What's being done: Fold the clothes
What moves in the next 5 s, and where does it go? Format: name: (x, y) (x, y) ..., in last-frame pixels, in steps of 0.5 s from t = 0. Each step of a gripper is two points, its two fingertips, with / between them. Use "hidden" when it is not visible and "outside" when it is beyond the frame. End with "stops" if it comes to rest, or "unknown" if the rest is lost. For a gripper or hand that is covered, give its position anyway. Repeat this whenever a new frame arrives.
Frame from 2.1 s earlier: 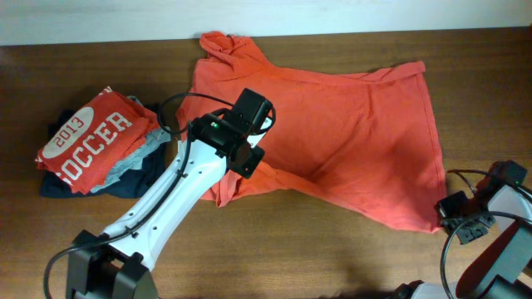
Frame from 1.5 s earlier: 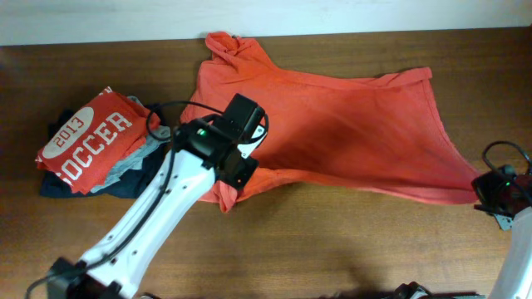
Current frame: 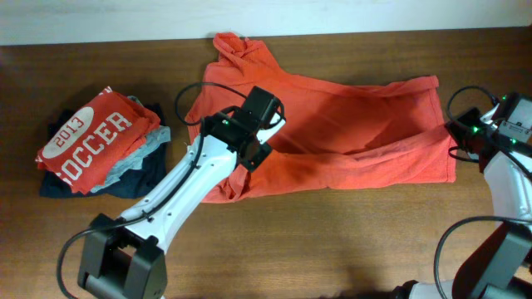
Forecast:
robot's left gripper: (247, 146)/(247, 147) (233, 133)/(247, 144) (208, 133)/(241, 153) (224, 182)/(238, 186) (229, 186)/(229, 186) (204, 141)/(204, 141) (198, 110)/(199, 111) (186, 130)/(209, 136) (197, 167)/(218, 167) (200, 160)/(215, 160) (207, 159)/(207, 159)
robot's right gripper: (455, 124)/(456, 124) (449, 118)/(458, 131) (438, 125)/(452, 146) (435, 133)/(450, 155) (433, 137)/(448, 159) (433, 137)/(448, 159) (432, 138)/(448, 160) stops

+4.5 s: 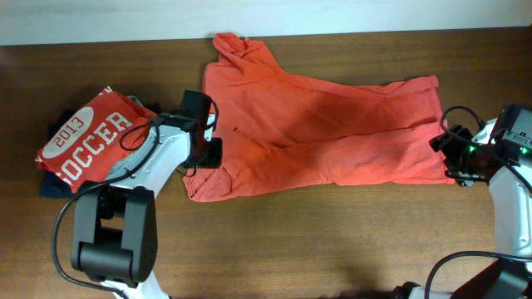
robot's left gripper: (200, 160)/(215, 160) (207, 159)/(207, 159) (201, 142)/(201, 142) (184, 135)/(188, 135) (175, 147)/(200, 149) (187, 185)/(206, 183) (193, 184)/(200, 183) (193, 188)/(193, 188) (183, 188)/(183, 188) stops
robot's right gripper: (431, 141)/(447, 163) (430, 141)/(446, 163) (430, 141)/(446, 163) (430, 141)/(446, 163) (433, 143)/(454, 171) (429, 154)/(452, 182) (429, 154)/(452, 182) (432, 156)/(455, 183) (427, 171)/(447, 194) (440, 178)/(453, 198) (439, 182)/(443, 190)

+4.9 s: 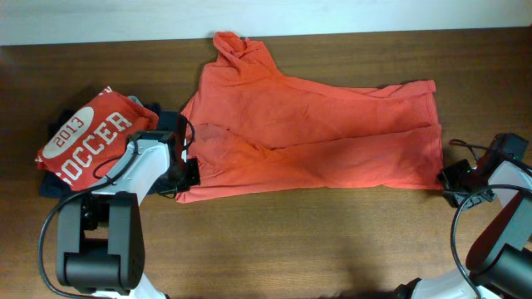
orange-red T-shirt: (304, 133) (305, 135) (306, 138) (308, 140) (307, 149) (306, 158) stops
robot's left gripper: (183, 187)/(183, 187) (183, 187)/(183, 187) (181, 182)/(181, 182) (176, 191)/(176, 191) (173, 206)/(173, 206) (167, 210)/(182, 206) (180, 114)/(205, 116) (201, 77)/(221, 81) (230, 47)/(245, 53) (232, 51)/(244, 57) (229, 48)/(240, 53)
robot's right gripper: (437, 181)/(444, 195) (442, 186)/(442, 186) (463, 183)/(464, 183) (462, 195)/(462, 195) (465, 214)/(465, 214) (465, 194)/(479, 215) (449, 104)/(468, 121) (422, 91)/(447, 103) (421, 98)/(447, 112) (423, 105)/(447, 118) (421, 114)/(444, 126)

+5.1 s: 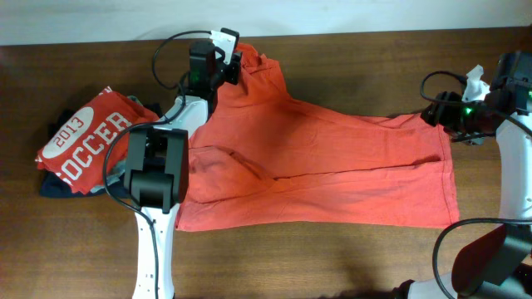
robot's left gripper: (229, 49)/(240, 53) (234, 56)/(235, 57) (233, 57)/(233, 57) (225, 66)/(225, 66) (220, 90)/(222, 90) (231, 57)/(245, 63) (245, 75)/(254, 79) (238, 69)/(250, 75) (243, 77)/(245, 78) (243, 55)/(243, 55) (243, 71)/(243, 72)

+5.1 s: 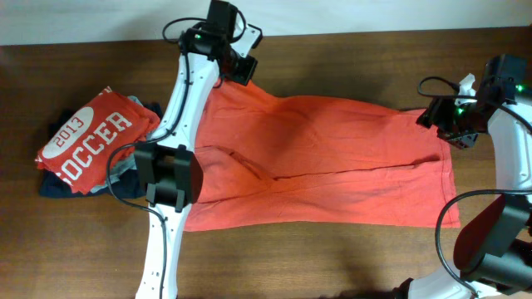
orange-red T-shirt: (309, 159) (310, 163) (310, 166) (311, 168) stops
robot's left gripper: (248, 73)/(248, 73) (246, 110)/(246, 110) stops
robot's right gripper: (417, 121)/(437, 134) (417, 121)/(437, 134) (409, 129)/(430, 145) (433, 122)/(449, 140) (429, 122)/(437, 135) (429, 118)/(435, 128) (430, 112)/(434, 121) (433, 120)/(433, 120) (436, 122)/(436, 122) (437, 138)/(437, 138) (443, 135)/(443, 136)

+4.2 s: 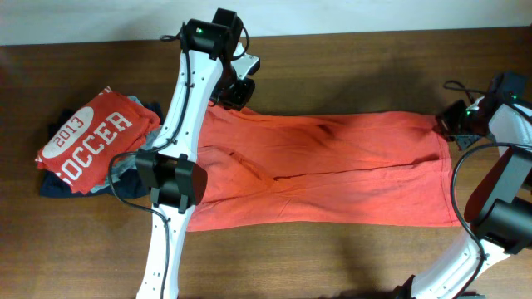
robot's left gripper: (241, 109)/(241, 109) (239, 109)/(239, 109) (242, 122)/(242, 122) (235, 145)/(235, 145) (228, 155)/(228, 155) (218, 160)/(218, 161) (227, 163)/(227, 163) (225, 172)/(226, 172) (221, 174)/(226, 174) (185, 106)/(228, 114) (208, 147)/(208, 147)
robot's right gripper: (434, 128)/(434, 129) (441, 137)/(441, 138) (440, 136)/(441, 136) (444, 138)/(444, 138) (449, 146)/(449, 146) (457, 152)/(457, 152) (455, 156)/(455, 156) (454, 161)/(455, 161) (448, 152)/(458, 163) (473, 98)/(489, 114) (429, 100)/(449, 110)

